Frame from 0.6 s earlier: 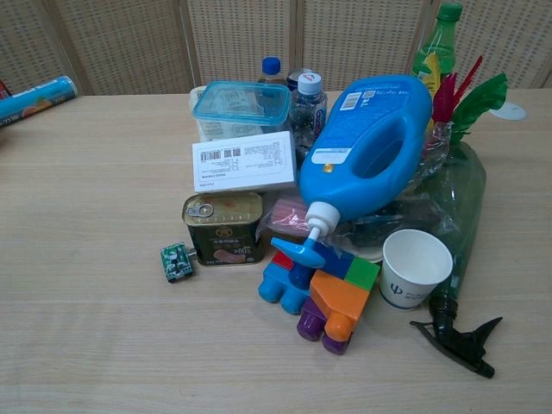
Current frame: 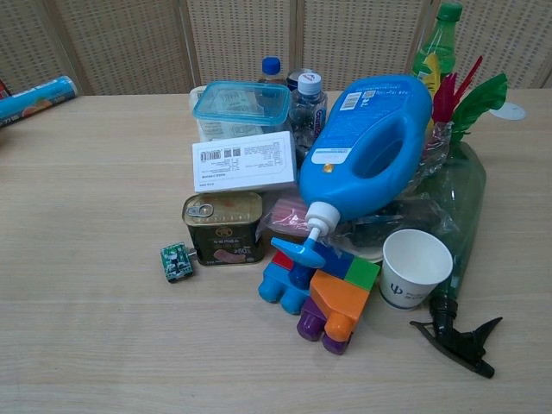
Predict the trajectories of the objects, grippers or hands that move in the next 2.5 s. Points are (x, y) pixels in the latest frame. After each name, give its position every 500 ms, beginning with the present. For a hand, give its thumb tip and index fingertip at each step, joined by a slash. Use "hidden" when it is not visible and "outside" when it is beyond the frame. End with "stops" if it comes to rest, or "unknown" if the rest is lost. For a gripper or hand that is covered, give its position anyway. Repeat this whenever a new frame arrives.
white cardboard box with barcode: (244, 162) (244, 162) (244, 162) (244, 162) (235, 169) (237, 144)
five-fingered robot hand: outside (60, 175)/(122, 64) (171, 205)/(232, 115) (210, 211)/(259, 131) (228, 202)/(247, 138) (233, 175)/(245, 111)

